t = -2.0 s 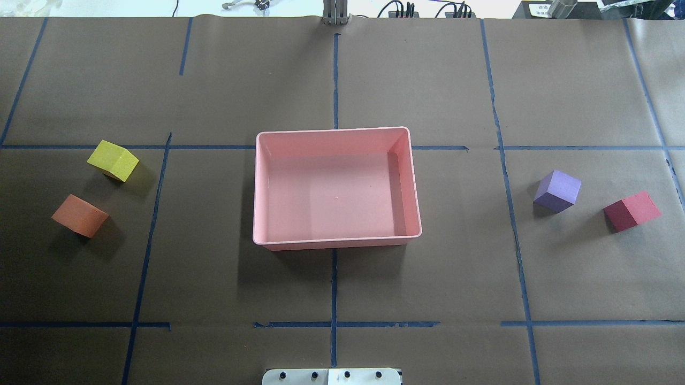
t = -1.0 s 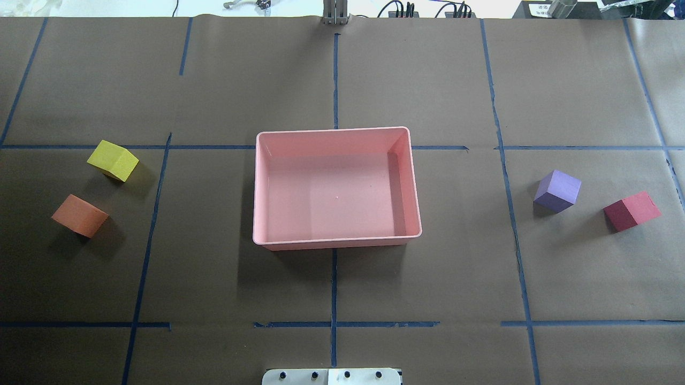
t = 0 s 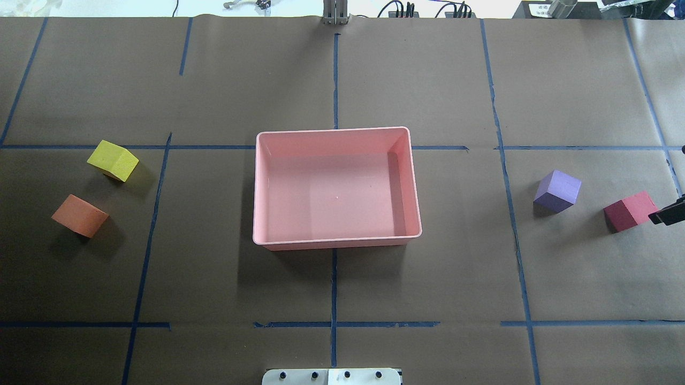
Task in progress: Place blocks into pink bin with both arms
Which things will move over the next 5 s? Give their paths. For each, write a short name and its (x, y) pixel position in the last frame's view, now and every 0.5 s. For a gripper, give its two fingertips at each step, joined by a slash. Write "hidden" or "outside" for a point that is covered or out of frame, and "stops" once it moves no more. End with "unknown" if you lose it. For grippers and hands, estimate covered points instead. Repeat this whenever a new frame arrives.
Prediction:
red block: (633, 212) (633, 212) (630, 210) (628, 208) (623, 199) (550, 188) (410, 212) (356, 210) (346, 216) stops
robot's left gripper: outside outside outside outside outside outside outside outside outside (16, 201)/(51, 214) (56, 208)/(91, 222)
robot's right gripper: (653, 219)/(684, 200) (643, 222)/(675, 206) (625, 222)/(656, 205) (614, 220)/(638, 206) (605, 206)/(625, 193) (529, 194)/(553, 184) (392, 209)/(421, 207) (339, 205)/(371, 207) (354, 198)/(397, 202) (401, 193)/(444, 199) (414, 193)/(457, 200)

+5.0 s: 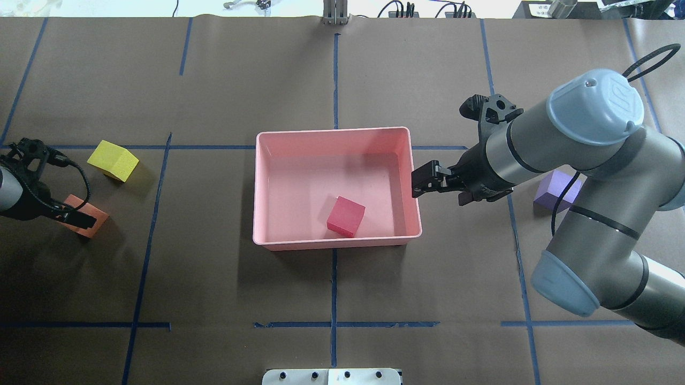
orange block: (80, 216) (80, 216) (89, 218) (158, 187) (263, 175) (290, 209) stops
purple block: (558, 190) (558, 190) (558, 190) (558, 190) (558, 190) (558, 190) (558, 190) (558, 190) (558, 190) (556, 190) (547, 179)
robot's left gripper: (56, 208)/(91, 222) (64, 206)/(98, 222) (76, 220)/(104, 233) (139, 203)/(162, 208) (255, 186)/(280, 179) (271, 193)/(307, 184) (268, 193)/(306, 183) stops
robot's right gripper: (414, 193)/(457, 200) (416, 193)/(458, 200) (418, 192)/(461, 199) (449, 178)/(491, 186) (502, 166)/(544, 171) (532, 167)/(574, 173) (544, 178)/(585, 185) (546, 181)/(587, 189) (541, 189)/(582, 199) (538, 192)/(573, 200) (530, 176)/(556, 183)

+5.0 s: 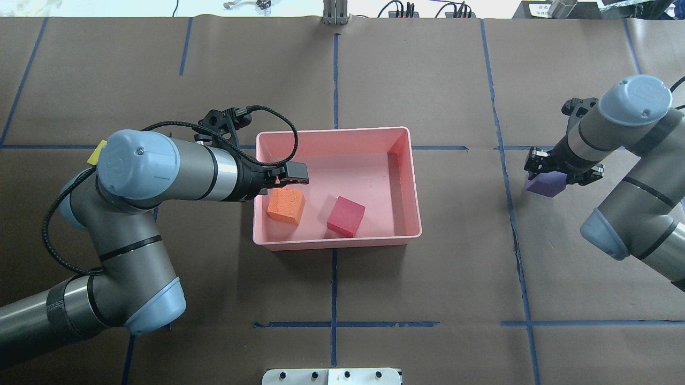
purple block: (547, 179) (485, 154) (392, 188) (389, 206) stops
yellow block: (112, 160) hidden (112, 160) (112, 160) (112, 160) (112, 160) (128, 154) (152, 145) (176, 136) (265, 145) (350, 181)
robot's left gripper: (267, 188)/(305, 178) (262, 187)/(300, 177) (210, 193)/(247, 185) (127, 176)/(163, 179) (80, 152)/(114, 166) (88, 143)/(121, 158) (95, 146)/(126, 160) (101, 155)/(126, 166) (148, 147)/(168, 150) (258, 147)/(280, 140) (281, 163)/(318, 153)
robot's right gripper: (530, 176)/(556, 183) (466, 151)/(493, 158) (377, 185)/(408, 192) (363, 194)/(405, 203) (414, 189)/(457, 201) (432, 192)/(476, 204) (431, 193)/(475, 205) (431, 192)/(475, 204) (445, 186)/(489, 198) (468, 178)/(511, 189) (473, 179)/(517, 190)

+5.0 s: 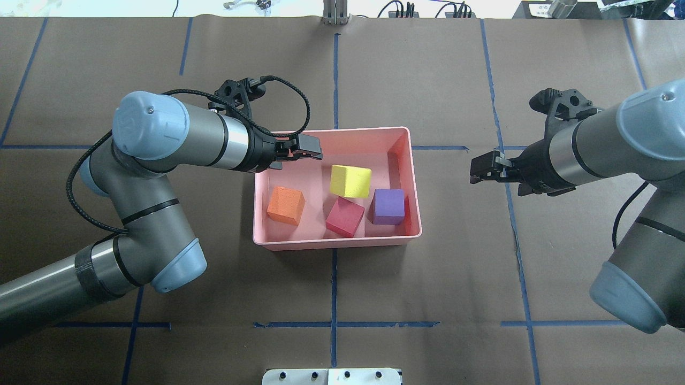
yellow block: (350, 181) (370, 178) stops
robot's left gripper: (281, 163)/(318, 153) (241, 156)/(277, 148) (104, 133)/(137, 133) outside outside outside outside outside outside outside outside
robot's right gripper: (473, 179)/(517, 190) (505, 171)/(549, 179) (588, 152)/(632, 155) (673, 150)/outside outside outside outside outside outside outside outside

